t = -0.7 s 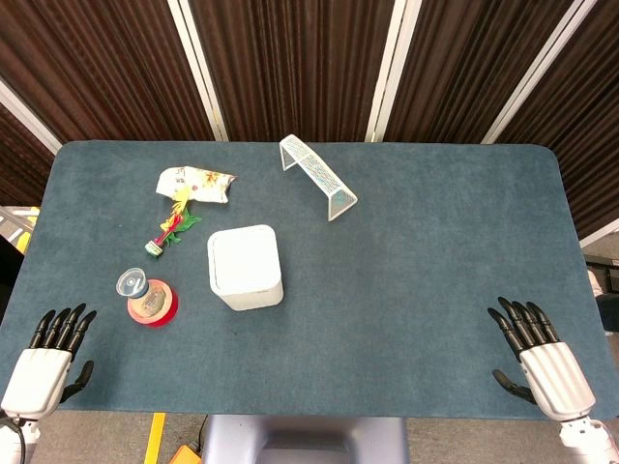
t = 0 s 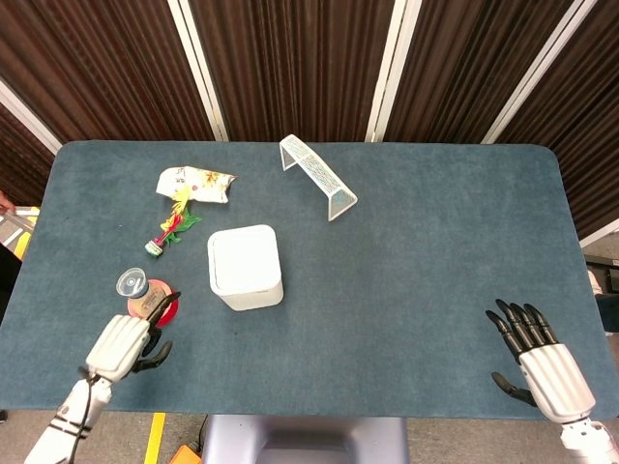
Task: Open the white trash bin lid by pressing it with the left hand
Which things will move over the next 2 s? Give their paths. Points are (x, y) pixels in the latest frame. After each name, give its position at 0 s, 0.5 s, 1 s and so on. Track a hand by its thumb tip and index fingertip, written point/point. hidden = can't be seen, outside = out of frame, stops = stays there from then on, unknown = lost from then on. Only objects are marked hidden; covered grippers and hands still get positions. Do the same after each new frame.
white trash bin lid: (244, 259) (244, 259) (244, 259) (244, 259) (236, 227)
left robot hand: (170, 342)/(180, 293) (206, 315)/(213, 265) (230, 322)/(241, 273) (231, 323)/(242, 273) (197, 331)/(208, 279)

